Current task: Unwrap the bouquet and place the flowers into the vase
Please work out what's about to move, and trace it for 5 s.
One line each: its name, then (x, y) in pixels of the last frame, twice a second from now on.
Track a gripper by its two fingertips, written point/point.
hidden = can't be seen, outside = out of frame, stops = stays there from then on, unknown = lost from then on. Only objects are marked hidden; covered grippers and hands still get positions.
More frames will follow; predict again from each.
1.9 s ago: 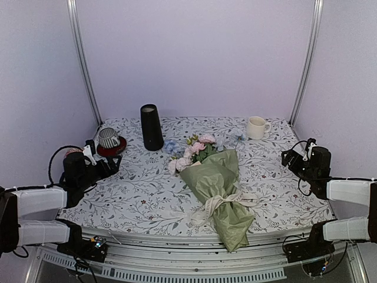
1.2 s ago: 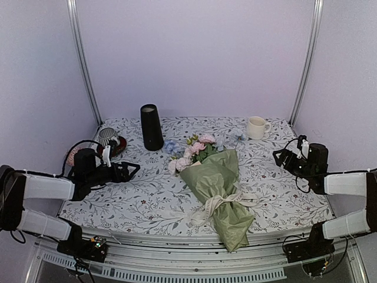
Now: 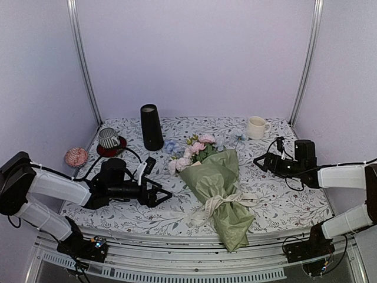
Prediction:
robot's left gripper: (162, 187)/(172, 195) (166, 194)/(176, 197) (179, 197)/(189, 195) (188, 191)/(198, 187) (187, 181)/(197, 177) (183, 174)/(193, 170) (171, 172)/(182, 169) (153, 168)/(166, 172) (150, 185)/(163, 196) (156, 203)/(168, 216) (157, 209)/(172, 224)
robot's right gripper: (254, 161)/(267, 166) (261, 169)/(272, 178) (245, 198)/(256, 206) (231, 208)/(242, 215) (214, 211)/(226, 217) (223, 204)/(236, 211) (239, 185)/(254, 192) (244, 173)/(261, 174) (243, 167)/(261, 165) (246, 171)/(264, 167) (248, 169)/(266, 165)

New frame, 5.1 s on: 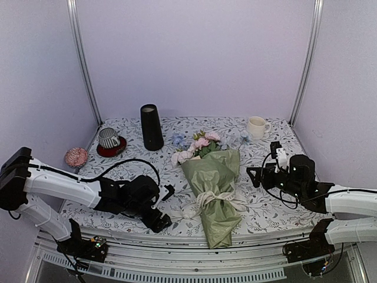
robot's left gripper: (156, 210)/(171, 225) (157, 207)/(173, 222) (159, 211)/(173, 224) (164, 208)/(177, 221) (162, 209)/(174, 222) (169, 212)/(173, 215) (171, 213)/(171, 213) (179, 200)/(179, 200) (181, 190)/(181, 190) (181, 191)/(181, 191) (179, 194)/(179, 194)
robot's right gripper: (248, 169)/(266, 165) (247, 170)/(265, 166) (247, 170)/(265, 166) (247, 170)/(265, 166) (247, 170)/(266, 166) (248, 169)/(266, 165) (248, 169)/(266, 165) (246, 171)/(264, 166) (235, 185)/(247, 178) (233, 184)/(244, 182) (242, 176)/(253, 180)

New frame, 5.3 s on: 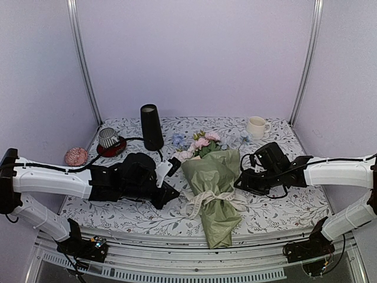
cream ribbon: (210, 199) (210, 199) (216, 194) (218, 189) (214, 186) (211, 182) (209, 182) (208, 185) (207, 187) (204, 189) (202, 190)
robot's left gripper: (178, 194)/(178, 194) (178, 195)/(178, 195) (173, 193)/(173, 193) (169, 190)/(169, 190) (165, 187)/(165, 187) (159, 186)/(159, 186) (156, 187)/(156, 187) (154, 187)/(154, 187) (152, 187)/(152, 187) stops
robot's right gripper: (234, 186)/(244, 189) (232, 190)/(235, 191) (240, 179)/(241, 180) (249, 176)/(250, 176) (245, 169)/(245, 170) (232, 163)/(232, 163) (229, 158)/(229, 158) (229, 161)/(230, 161) (230, 171)/(230, 171) (237, 175)/(238, 175) (239, 183)/(239, 183)

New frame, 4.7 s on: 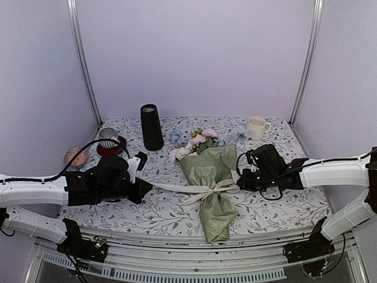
cream ribbon: (203, 190) (202, 190) (201, 191) (202, 192) (202, 193) (202, 192) (203, 192) (204, 191) (203, 189) (200, 186) (198, 182)
robot's left gripper: (151, 186)/(151, 186) (150, 187)/(150, 187) (149, 186)/(149, 186) (149, 187)/(149, 187) (148, 187)/(148, 187) (147, 186)/(147, 186) (147, 186)/(147, 186) (145, 184)/(145, 184) (146, 179)/(146, 179) (155, 156)/(155, 156) (161, 143)/(161, 143)
robot's right gripper: (238, 183)/(238, 183) (241, 184)/(241, 184) (245, 188)/(245, 188) (247, 197)/(247, 197) (250, 196)/(251, 196) (257, 194)/(257, 194) (266, 192)/(266, 192) (276, 189)/(277, 190) (278, 187)/(279, 187) (276, 190)/(276, 190) (274, 191)/(275, 191)

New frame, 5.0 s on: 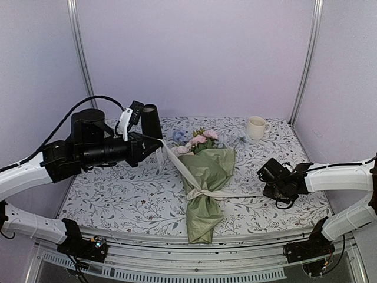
cream ribbon: (197, 182) (195, 180) (191, 179) (192, 181) (192, 183) (191, 182) (191, 179) (188, 177) (186, 175) stops
robot's left gripper: (160, 142)/(160, 142) (153, 139)/(153, 139) (144, 134)/(144, 134) (131, 131)/(131, 131) (129, 137)/(129, 137) (123, 137)/(123, 137) (118, 138)/(118, 138) (114, 136)/(114, 136) (110, 135)/(110, 135) (102, 136)/(102, 136) (99, 134)/(99, 134)
robot's right gripper: (274, 191)/(275, 191) (274, 191)/(274, 191) (274, 191)/(274, 191) (274, 191)/(274, 191) (274, 191)/(274, 191) (277, 185)/(278, 186) (281, 170)/(282, 170) (283, 158)/(283, 158) (285, 149)/(285, 149) (292, 152)/(292, 152) (292, 152)/(293, 153)

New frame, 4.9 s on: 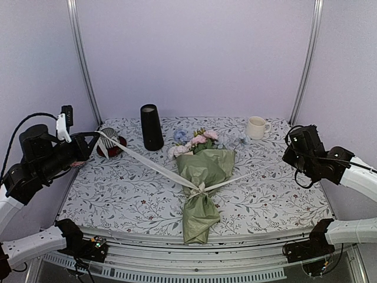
cream ribbon: (183, 174) (185, 175) (191, 177) (199, 184) (198, 186) (197, 189) (196, 191) (197, 194) stops
robot's left gripper: (99, 134)/(99, 134) (97, 135)/(97, 135) (90, 134)/(90, 134) (77, 133)/(77, 133) (82, 142)/(82, 142) (89, 150)/(89, 150) (71, 163)/(83, 152) (60, 149)/(75, 137) (125, 158)/(133, 161) (153, 180)/(158, 188) (172, 179)/(175, 184)
robot's right gripper: (292, 152)/(292, 153) (297, 151)/(298, 151) (306, 146)/(307, 147) (320, 141)/(320, 142) (314, 147)/(314, 147) (310, 154)/(310, 154) (308, 151)/(319, 159) (286, 143)/(296, 149) (250, 159)/(256, 157) (239, 159)/(243, 157) (219, 183)/(220, 180)

